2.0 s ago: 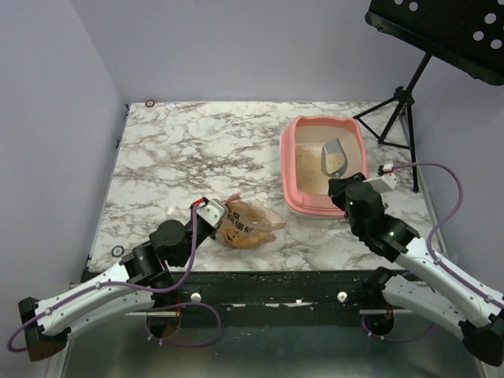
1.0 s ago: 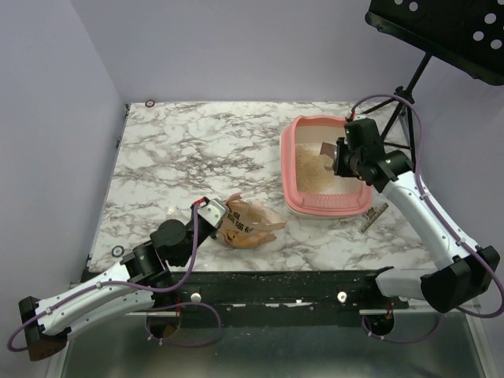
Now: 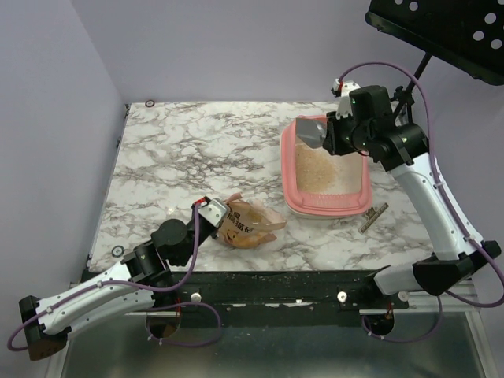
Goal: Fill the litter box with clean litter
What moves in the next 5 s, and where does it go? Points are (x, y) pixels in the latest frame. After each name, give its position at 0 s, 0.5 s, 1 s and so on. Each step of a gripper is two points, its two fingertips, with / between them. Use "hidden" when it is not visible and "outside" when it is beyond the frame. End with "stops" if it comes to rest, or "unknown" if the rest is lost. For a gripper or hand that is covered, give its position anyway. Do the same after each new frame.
metal scoop: (317, 135) (260, 138) (250, 157) (248, 162) (247, 167) stops
tan printed cat litter bag: (248, 223) (250, 222) (250, 221) (250, 221) (250, 222) (244, 225) (237, 228) (237, 228) (237, 227) (241, 224) (263, 221)
robot's left gripper: (229, 202)/(229, 202) (230, 201)/(230, 201) (233, 200)/(233, 200) (234, 199)/(234, 199) (232, 199)/(232, 199) (221, 205)/(221, 205) (215, 209)/(215, 209) (215, 209)/(215, 209) (215, 208)/(215, 208) (226, 202)/(226, 202) (254, 202)/(254, 202)
robot's right gripper: (326, 144)/(331, 143) (272, 147)/(276, 146) (259, 163)/(263, 162) (252, 175)/(258, 173) (250, 168)/(260, 165) (273, 185)/(283, 174) (280, 218)/(286, 202) (271, 225)/(273, 209) (260, 233)/(260, 218) (266, 212)/(266, 212) (289, 205)/(289, 205)

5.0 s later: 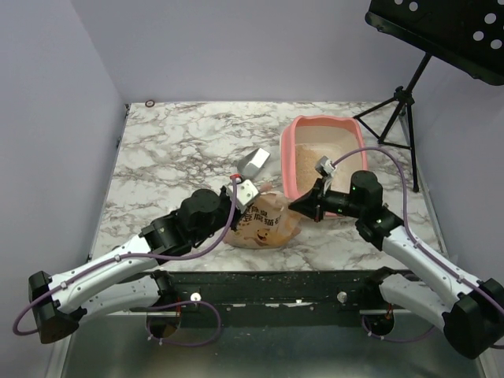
tan printed cat litter bag: (263, 220) (261, 223) (262, 225) (265, 227) (271, 224) (273, 223) (274, 223) (274, 226) (274, 228) stops
robot's left gripper: (253, 201)/(253, 201) (225, 204)/(236, 213) (223, 210)/(234, 216) (228, 215)/(239, 228) (229, 214)/(244, 229) (232, 202)/(248, 220) (233, 201)/(252, 217) (235, 192)/(251, 208) (251, 195)/(259, 212) (258, 207)/(261, 215) (258, 204)/(261, 214)
robot's right gripper: (289, 205)/(289, 205) (293, 210)/(293, 210) (294, 213)/(294, 213) (299, 213)/(299, 213) (309, 217)/(309, 217) (309, 218)/(309, 218) (310, 219)/(310, 219) (308, 223)/(308, 223) (306, 226)/(306, 226) stops

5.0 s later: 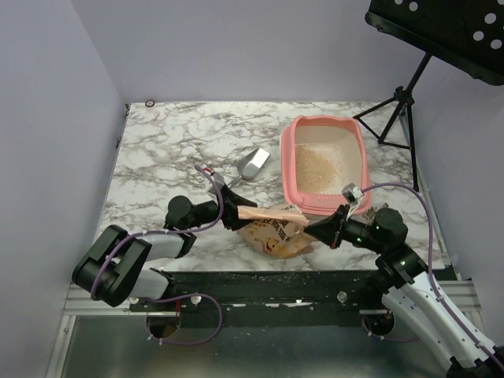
tan printed cat litter bag: (275, 230) (274, 228) (273, 227) (265, 238) (256, 250) (255, 260) (255, 268) (255, 267) (255, 267) (254, 266) (252, 264)
robot's left gripper: (258, 204)/(261, 214) (262, 196)/(264, 207) (265, 209)/(265, 209) (240, 222)/(240, 222) (235, 243)/(235, 243) (228, 273)/(228, 273) (228, 278)/(228, 278) (230, 276)/(230, 276) (230, 275)/(230, 275) stops
robot's right gripper: (305, 228)/(305, 228) (304, 230)/(304, 230) (301, 234)/(301, 234) (299, 246)/(299, 246) (298, 262)/(298, 262) (302, 279)/(302, 279) (300, 254)/(302, 254) (282, 277)/(281, 266) (269, 295)/(267, 275) (264, 292)/(263, 273) (262, 290)/(263, 273)

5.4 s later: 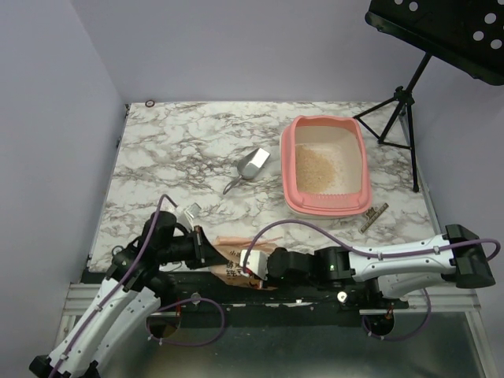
tan printed cat litter bag: (250, 263) (263, 244) (270, 237) (273, 242) (275, 246) (273, 243) (264, 237) (257, 236) (257, 236) (255, 236) (258, 230)
robot's left gripper: (228, 260)/(228, 260) (226, 209)/(228, 210) (251, 210)/(257, 220) (266, 227)/(270, 244) (265, 230)/(269, 247) (270, 242)/(270, 242) (254, 215)/(254, 215) (248, 224)/(248, 224) (248, 224)/(248, 224) (245, 226)/(245, 226) (246, 219)/(246, 219)
robot's right gripper: (262, 274)/(262, 274) (273, 240)/(273, 240) (276, 241)/(276, 241) (279, 244)/(279, 244) (282, 244)/(282, 244) (287, 240)/(287, 240) (274, 213)/(274, 213) (275, 223)/(276, 217) (280, 224)/(282, 214) (285, 222)/(286, 215) (290, 215)/(290, 215)

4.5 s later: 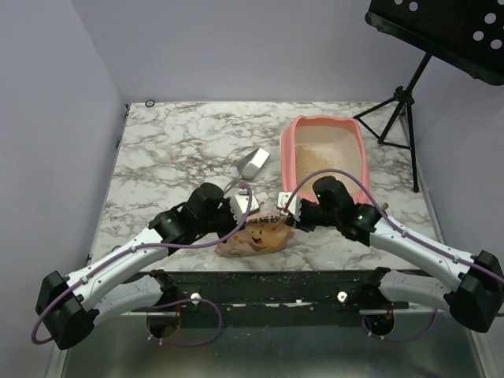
tan printed cat litter bag: (255, 236) (258, 230) (265, 227) (268, 224) (268, 223) (267, 222) stops
pink litter box: (325, 166) (325, 166) (325, 166) (325, 166) (325, 166) (325, 166) (323, 165) (317, 163) (305, 157) stops
robot's left gripper: (245, 226)/(245, 226) (245, 220)/(245, 220) (253, 217)/(253, 217) (252, 215)/(252, 215) (251, 214)/(251, 214) (249, 214)/(249, 214) stops
robot's right gripper: (285, 222)/(286, 214) (289, 216)/(289, 216) (296, 223)/(296, 222) (323, 183)/(345, 176) (387, 186)/(403, 199) (389, 212)/(393, 217) (376, 207)/(376, 207) (361, 200)/(361, 200) (340, 187)/(340, 187) (355, 190)/(363, 196) (364, 202)/(373, 208)

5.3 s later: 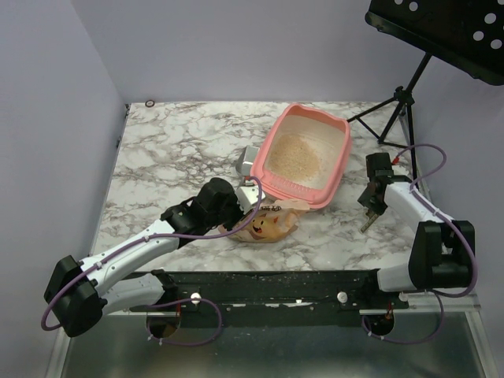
long grey bag clip: (374, 217) (374, 217) (372, 214) (371, 205) (360, 182) (318, 178) (294, 194) (287, 204) (284, 207) (279, 209) (275, 210)
robot's left gripper: (246, 213)/(246, 213) (246, 213)/(246, 213) (246, 213)/(246, 213) (245, 213)/(245, 213) (242, 201)/(246, 208) (256, 183)/(262, 193) (272, 189)/(277, 199) (276, 183)/(278, 197) (278, 192)/(278, 192) (272, 195)/(272, 195) (271, 196)/(271, 196)
robot's right gripper: (367, 205)/(376, 211) (367, 210)/(375, 215) (374, 207)/(374, 207) (376, 204)/(376, 204) (368, 185)/(368, 185) (323, 167)/(323, 167) (306, 195)/(306, 195) (300, 200)/(300, 200) (296, 203)/(296, 203) (299, 208)/(298, 190) (293, 210)/(291, 187)

